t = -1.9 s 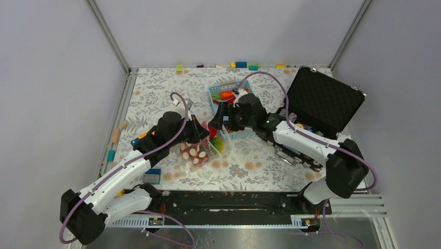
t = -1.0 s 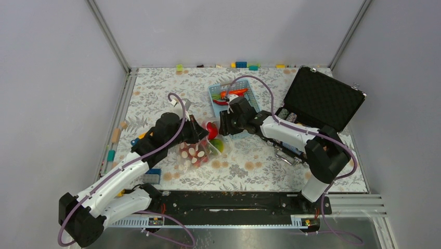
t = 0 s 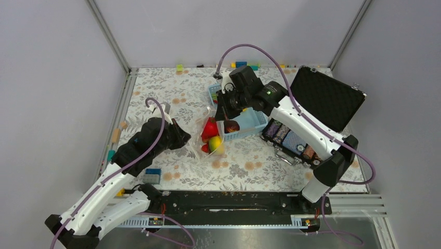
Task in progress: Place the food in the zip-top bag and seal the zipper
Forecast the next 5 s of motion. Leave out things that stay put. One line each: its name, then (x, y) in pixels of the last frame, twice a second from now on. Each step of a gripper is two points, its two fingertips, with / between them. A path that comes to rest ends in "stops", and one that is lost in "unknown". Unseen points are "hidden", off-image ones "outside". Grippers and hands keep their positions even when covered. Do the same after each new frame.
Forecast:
clear zip-top bag: (208, 136) (208, 136) (209, 136) (202, 137) (196, 139) (190, 140) stops
red tomato: (210, 128) (209, 128) (208, 128) (202, 128) (196, 128) (190, 129) stops
green-yellow mango: (215, 144) (216, 144) (217, 145) (210, 147) (202, 149) (196, 151) (197, 147) stops
dark red fruit: (231, 127) (231, 127) (231, 127) (231, 127) (231, 127) (231, 127) (231, 127) (231, 127) (233, 127) (237, 125) (214, 124)
robot's left gripper: (189, 135)/(190, 135) (185, 138)/(196, 135) (193, 131)/(200, 130) (191, 126)/(191, 126) (179, 126)/(179, 126) (180, 123)/(181, 123) stops
robot's right gripper: (215, 119)/(215, 119) (210, 122)/(210, 122) (209, 121)/(209, 121) (210, 120)/(210, 120) (205, 121)/(216, 111) (227, 102)/(243, 101) (229, 115)/(245, 115) (223, 123)/(239, 121) (225, 127)/(241, 124) (228, 128)/(242, 125) (212, 121)/(223, 112)

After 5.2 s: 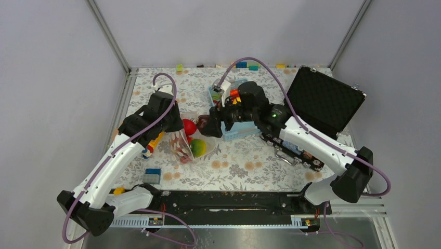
clear zip-top bag: (191, 139) (191, 139) (193, 140) (194, 140) (195, 136) (196, 132) (198, 129) (199, 131) stops
red tomato: (188, 127) (188, 127) (187, 127) (188, 127) (192, 126) (197, 125) (202, 124) (199, 125) stops
green-yellow mango: (198, 147) (199, 148) hidden hidden hidden (208, 142) (211, 139) stops
dark red fruit: (205, 124) (199, 138) (202, 144) (202, 144) (200, 143) (198, 141) (197, 139) stops
robot's left gripper: (182, 123)/(182, 123) (183, 124)/(183, 124) (183, 124)/(183, 124) (182, 123)/(183, 123) (183, 123)/(183, 123) (183, 123)/(183, 123) (180, 122)/(180, 122) (194, 128)/(194, 128) (184, 126)/(184, 126) stops
robot's right gripper: (202, 131)/(210, 120) (193, 139)/(204, 128) (197, 130)/(211, 117) (218, 122)/(233, 115) (212, 140)/(220, 136) (209, 136)/(209, 136) (205, 120)/(205, 120) (203, 123)/(203, 123) (212, 121)/(214, 120) (222, 107)/(240, 101) (230, 97)/(248, 97)

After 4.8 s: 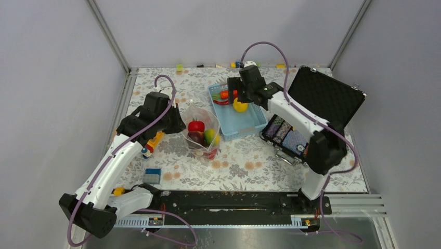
yellow pear: (240, 105) (240, 105) (240, 105) (240, 104) (230, 106) (206, 117) (206, 129) (207, 140) stops
robot's right gripper: (230, 98)/(248, 97) (232, 99)/(249, 100) (233, 99)/(249, 102) (234, 102)/(247, 104) (227, 91)/(239, 90) (201, 117)/(209, 108) (196, 123)/(208, 110) (200, 114)/(214, 103) (220, 84)/(235, 88) (226, 88)/(239, 96) (231, 92)/(241, 98)

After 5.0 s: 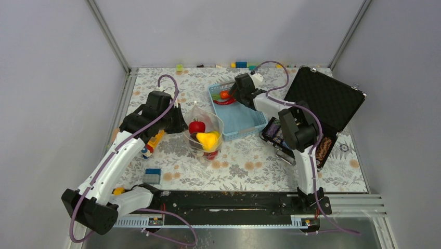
red chili pepper: (227, 100) (228, 100) (230, 100) (235, 104) (238, 104) (239, 103) (242, 104) (242, 104) (231, 100) (217, 99) (205, 121)
orange carrot: (229, 94) (230, 93) (231, 92) (234, 90) (237, 89) (238, 89) (241, 88) stops
robot's right gripper: (231, 92)/(241, 98) (232, 94)/(240, 100) (234, 96)/(241, 102) (241, 99)/(248, 105) (242, 95)/(251, 102) (242, 95)/(249, 102) (246, 100)/(251, 104) (248, 100)/(251, 102) (245, 86)/(248, 87) (213, 99)/(216, 96) (202, 122)/(203, 118)

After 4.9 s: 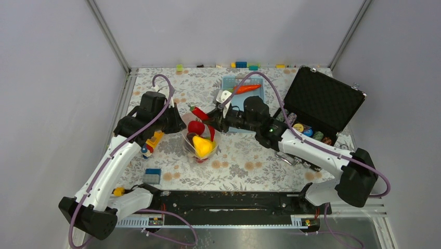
red chili pepper: (205, 120) (205, 130) (208, 133) (210, 133) (210, 131) (209, 132) (208, 134) (206, 137) stops
robot's right gripper: (202, 121)/(204, 116) (203, 131)/(204, 126) (206, 132)/(208, 129) (207, 136)/(209, 132) (208, 126)/(210, 123) (203, 133)/(215, 122) (215, 115)/(227, 95) (233, 95)/(237, 77) (241, 99)/(241, 83) (241, 98)/(240, 83) (241, 95)/(239, 86)

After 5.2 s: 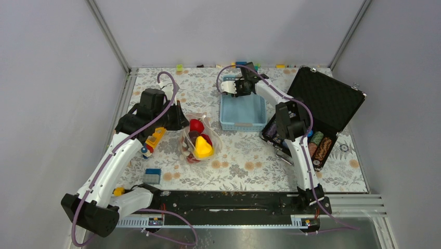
orange carrot: hidden hidden hidden (235, 85) (219, 98) (200, 125) (202, 130) (204, 135) (205, 139) stops
robot's right gripper: (240, 93)/(240, 88) (240, 93)/(239, 88) (241, 102)/(240, 95) (239, 89)/(243, 82) (219, 102)/(219, 96) (201, 128)/(201, 123) (203, 136)/(205, 131) (205, 137)/(207, 131) (207, 142)/(209, 135) (210, 149)/(211, 141) (208, 142)/(211, 135)

